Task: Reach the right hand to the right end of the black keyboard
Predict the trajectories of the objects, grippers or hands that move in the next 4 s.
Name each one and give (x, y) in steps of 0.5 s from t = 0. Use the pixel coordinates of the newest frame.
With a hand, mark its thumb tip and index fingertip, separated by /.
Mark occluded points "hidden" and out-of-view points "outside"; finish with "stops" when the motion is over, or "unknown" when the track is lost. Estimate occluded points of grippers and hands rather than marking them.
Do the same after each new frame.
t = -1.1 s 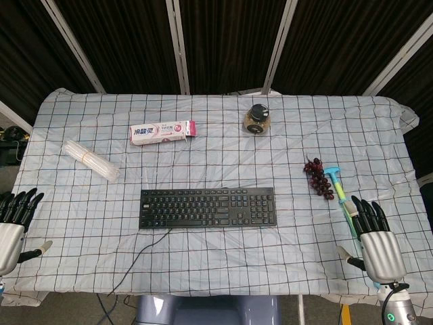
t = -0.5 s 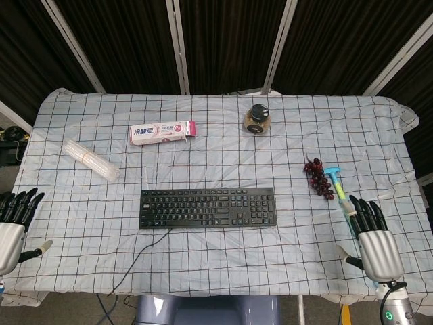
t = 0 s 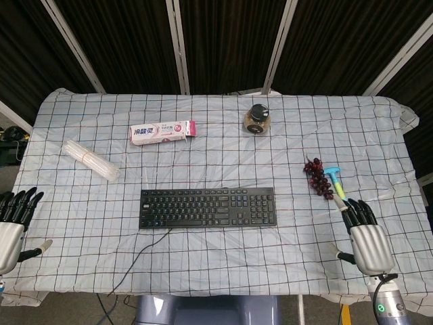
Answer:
right robot hand: (330, 244)/(336, 196) (303, 219)/(301, 186) (269, 213)/(269, 191) (259, 215)/(258, 194) (257, 215)/(256, 195) (256, 217)/(254, 197) (255, 217)/(253, 197) (256, 213)/(255, 192) (258, 207)/(258, 184)

